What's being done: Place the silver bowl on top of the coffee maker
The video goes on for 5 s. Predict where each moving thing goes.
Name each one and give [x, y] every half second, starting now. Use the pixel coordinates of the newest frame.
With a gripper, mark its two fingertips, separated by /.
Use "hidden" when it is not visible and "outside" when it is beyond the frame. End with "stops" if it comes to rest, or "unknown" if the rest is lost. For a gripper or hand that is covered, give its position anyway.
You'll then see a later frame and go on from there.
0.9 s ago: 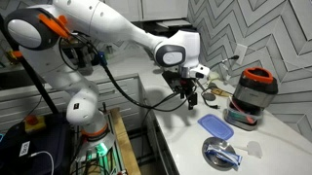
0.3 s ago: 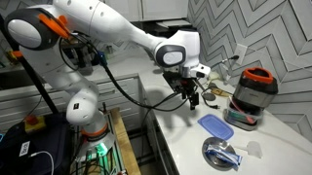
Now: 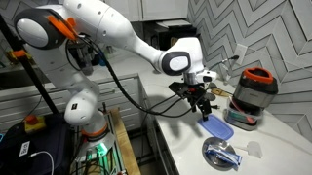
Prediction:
silver bowl: [219, 154] [219, 154] [219, 154] [220, 155] [221, 156] [233, 143] [245, 131] [256, 117] [264, 91] [272, 65] [274, 52]
blue and white packet: [224, 155] [224, 155] [224, 155] [225, 157] [227, 158] [238, 146] [250, 134] [262, 120] [270, 92] [278, 65] [280, 51]
gripper: [205, 120]/[195, 112] [209, 140]/[196, 132] [212, 140]/[199, 132] [211, 142]/[203, 137] [211, 144]/[210, 143] [220, 143]/[220, 143] [227, 130]/[226, 130] [233, 110]/[232, 110] [238, 103]/[238, 103] [258, 50]/[257, 51] [252, 49]/[251, 49]

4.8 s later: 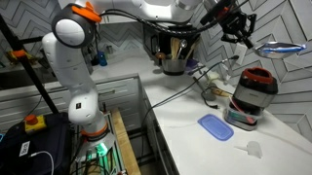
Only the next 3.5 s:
silver bowl: [276, 50] [270, 55] [264, 59] [266, 63] [264, 67] [263, 67] stops
blue and white packet: [283, 48] [276, 54] [269, 60] [271, 63] [269, 67] [268, 69] stops
gripper: [253, 47]/[252, 47] [253, 49]/[252, 49] [246, 56]/[246, 56] [248, 62]/[247, 62] [247, 63]/[247, 64] [246, 64]/[245, 64] [249, 63]/[244, 66] [258, 41]/[242, 52]

